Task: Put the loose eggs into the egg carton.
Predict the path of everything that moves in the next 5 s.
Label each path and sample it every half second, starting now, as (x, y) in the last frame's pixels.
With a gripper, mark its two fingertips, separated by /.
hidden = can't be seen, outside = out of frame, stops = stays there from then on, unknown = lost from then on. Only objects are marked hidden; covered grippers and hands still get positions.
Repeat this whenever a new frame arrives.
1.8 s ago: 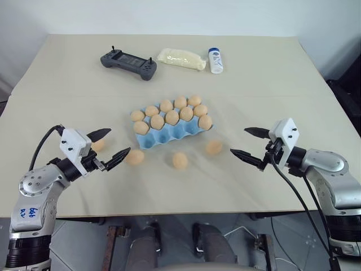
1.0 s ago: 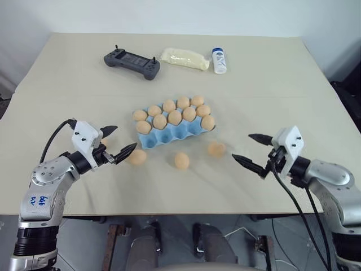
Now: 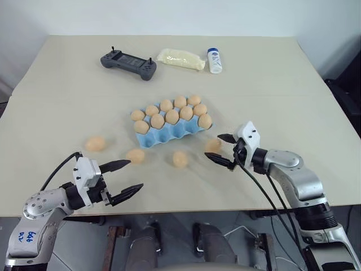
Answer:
brown egg: (214, 146) (213, 130) (208, 109) (195, 120) (191, 126) (193, 127) (193, 126) (192, 126) (192, 126) (190, 126) hidden
brown egg: (180, 159) (179, 160) (178, 160) (178, 160) (180, 161) (181, 160) (182, 160) (181, 160) (180, 160) (182, 130) (174, 118)
brown egg: (95, 144) (94, 145) (92, 146) (92, 146) (95, 145) (96, 144) (96, 143) (96, 144) (95, 144) (93, 145) (88, 147)
left gripper: (131, 161)/(144, 183) (128, 156)/(142, 178) (125, 150)/(140, 172) (126, 147)/(141, 169) (127, 143)/(143, 165) (118, 141)/(136, 161) (113, 144)/(131, 163) (115, 151)/(132, 172) (120, 161)/(135, 184) (124, 162)/(138, 186) (125, 158)/(140, 182)
right gripper: (217, 136)/(204, 153) (217, 122)/(205, 136) (212, 102)/(199, 115) (196, 107)/(183, 124) (201, 106)/(188, 127) (225, 135)/(217, 159) (212, 147)/(207, 173) (185, 146)/(180, 171) (175, 151)/(172, 169) (176, 121)/(172, 136) (171, 109)/(165, 123)

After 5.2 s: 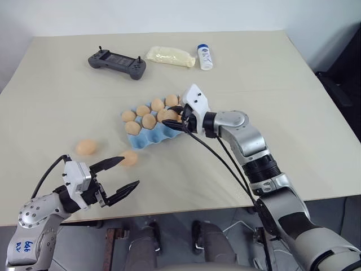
brown egg: (170, 117) (170, 130) stops
brown egg: (128, 158) (128, 158) (128, 158) (127, 158) (127, 158) (127, 158) (127, 158) (119, 144) (139, 126) (155, 122) (155, 132)
left gripper: (125, 157)/(140, 181) (125, 156)/(140, 180) (104, 148)/(127, 167) (104, 150)/(128, 165) (112, 150)/(135, 163) (117, 147)/(141, 158) (120, 150)/(142, 158) (117, 135)/(133, 142) (139, 117)/(152, 127) (154, 112)/(168, 123) (141, 108)/(161, 125)
right gripper: (168, 108)/(162, 121) (168, 105)/(157, 126) (202, 115)/(196, 139) (208, 119)/(207, 145) (208, 122)/(209, 147) (208, 124)/(210, 149) (208, 124)/(209, 150) (209, 125)/(210, 150) (211, 123)/(211, 149) (213, 120)/(212, 146) (212, 120)/(211, 147)

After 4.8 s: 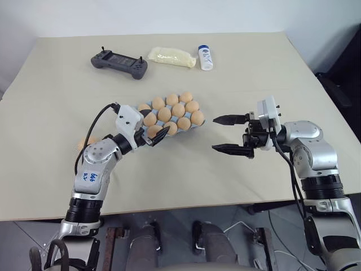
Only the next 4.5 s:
brown egg: (88, 145) hidden (89, 145) (89, 145) (86, 146) (95, 131) (120, 119) (136, 126) (137, 139) (137, 139)
left gripper: (152, 110)/(170, 126) (124, 104)/(146, 123) (69, 154)/(95, 161) (48, 152)/(77, 155) (67, 147)/(90, 149) (89, 126)/(107, 130) (115, 113)/(131, 120) (132, 119)/(148, 130) (111, 100)/(133, 112) (104, 127)/(122, 141)

